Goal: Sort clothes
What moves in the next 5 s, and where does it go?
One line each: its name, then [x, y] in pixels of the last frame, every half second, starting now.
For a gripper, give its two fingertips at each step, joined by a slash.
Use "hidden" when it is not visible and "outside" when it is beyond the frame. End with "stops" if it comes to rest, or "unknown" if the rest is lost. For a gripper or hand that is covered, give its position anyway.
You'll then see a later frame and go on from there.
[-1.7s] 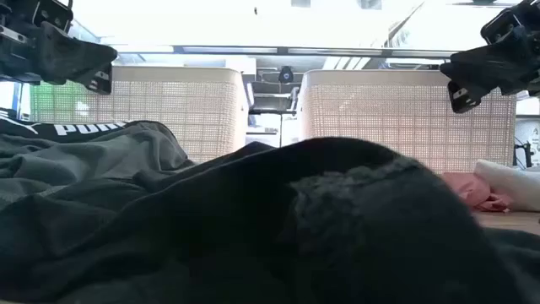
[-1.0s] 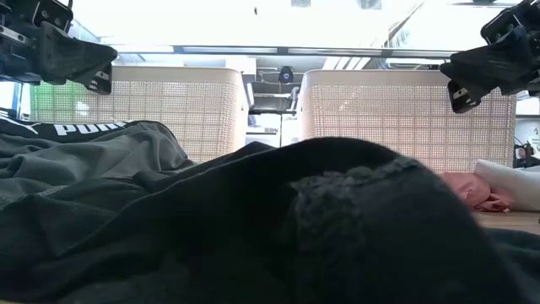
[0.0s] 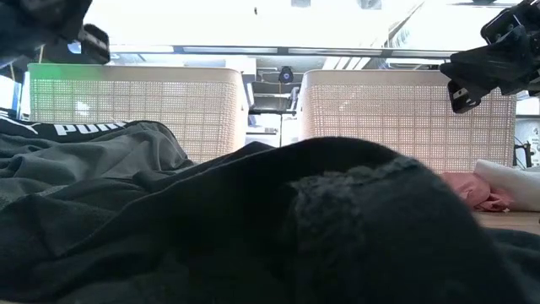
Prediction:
gray Puma boxer shorts: [84, 156] [84, 156] [84, 156] [88, 162] [109, 155] [216, 70] [209, 35] [170, 62] [168, 97] [169, 134] [173, 165]
black lace-trimmed garment: [274, 230] [274, 230] [274, 230] [287, 227] [316, 217] [321, 215] stops
robot's left gripper: outside [153, 18]/[153, 18] [102, 86]/[97, 82] [135, 153]/[131, 161] [164, 149]/[163, 150] outside outside outside [167, 35]/[170, 37] [174, 23]/[179, 24] outside

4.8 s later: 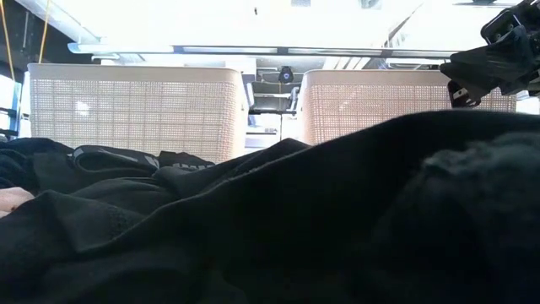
black Puma boxer shorts: [122, 169] [122, 169] [122, 169] [122, 169] [129, 171] [157, 143] [198, 81] [212, 45] [192, 67] [179, 119] [184, 147]
robot's left gripper: outside outside [137, 58]/[122, 44] [162, 131]/[148, 129] [151, 195]/[146, 198] [188, 89]/[188, 88] outside outside [200, 10]/[200, 10] [195, 77]/[195, 77] [198, 105]/[199, 105]

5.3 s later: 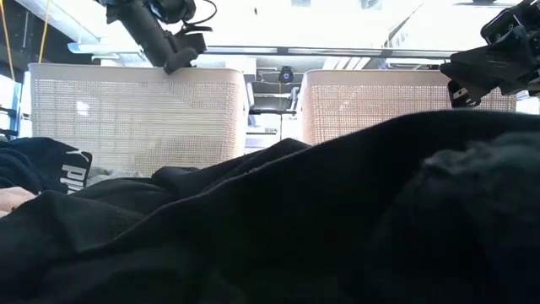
robot's left gripper: [197, 106]/[200, 105] [200, 33]/[205, 29] outside outside outside outside outside outside [180, 0]/outside stops
robot's right gripper: [449, 64]/[441, 70] [448, 64]/[441, 70] [448, 64]/[441, 70] [448, 64]/[441, 70] [448, 63]/[441, 70] [448, 63]/[441, 70] outside outside/[418, 6] [526, 127]/[512, 128] [538, 197]/[528, 188] [516, 166]/[515, 166]

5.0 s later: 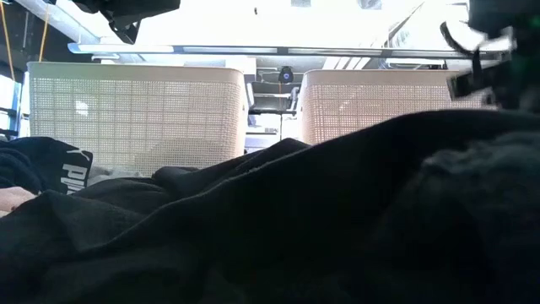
white sock: hidden [452, 63] [413, 68] [381, 72] hidden hidden hidden hidden hidden hidden hidden
robot's right gripper: [516, 166]/[515, 166] [428, 30]/[428, 31] outside [382, 71]/[384, 70] [393, 46]/[399, 45] [411, 18]/[410, 21] [473, 85]/[461, 87] [478, 188]/[462, 181] [418, 195]/[428, 188] [424, 205]/[426, 204] [348, 117]/[348, 117]

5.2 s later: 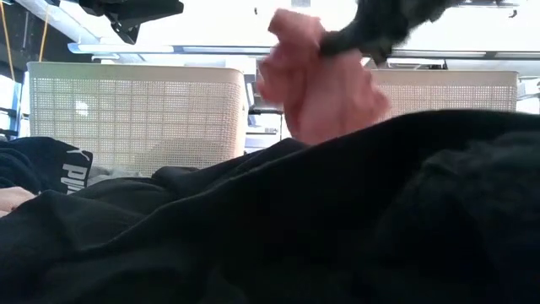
navy Puma boxer shorts: [40, 166] [40, 166] [40, 166] [40, 166] [40, 166] [40, 166] [40, 166] [44, 167] [46, 163] [112, 86] [162, 29]
salmon pink garment: [319, 84] [321, 24] [346, 91] hidden hidden hidden hidden hidden hidden hidden hidden
robot's left gripper: [183, 7]/outside [183, 8]/outside [183, 8]/outside [183, 8]/outside [183, 8]/outside outside [64, 63]/[47, 56] outside [32, 152]/[30, 153] outside outside
robot's right gripper: [315, 52]/[316, 52] outside [349, 74]/[350, 73] [379, 96]/[387, 92] [367, 41]/[374, 43] [334, 65]/[335, 76] [319, 130]/[324, 133] [315, 130]/[320, 133] [312, 132]/[318, 135] stops

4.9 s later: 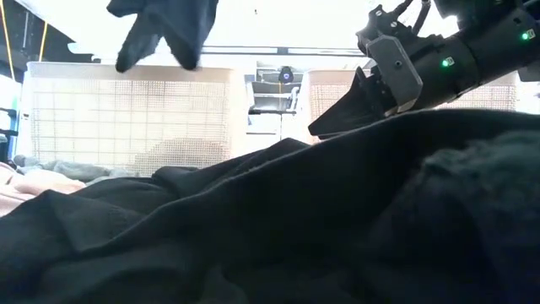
navy Puma boxer shorts: [165, 24] [157, 55] [175, 113] [179, 128] stops
maroon garment: hidden hidden hidden hidden hidden hidden hidden hidden hidden [381, 72] [352, 88]
robot's left gripper: outside [162, 9]/[162, 9] [190, 96]/[190, 96] [186, 88]/[192, 88] [198, 14]/[199, 7] outside [215, 1]/outside [217, 14]/[209, 9] [218, 13]/[210, 8] outside [279, 28]/[275, 28]
robot's right gripper: [312, 131]/[318, 135] [305, 134]/[314, 138] [305, 134]/[314, 139] [304, 134]/[314, 140] [304, 134]/[314, 140] [320, 92]/[320, 104] outside outside [462, 77]/[462, 77] outside [337, 47]/[337, 47]

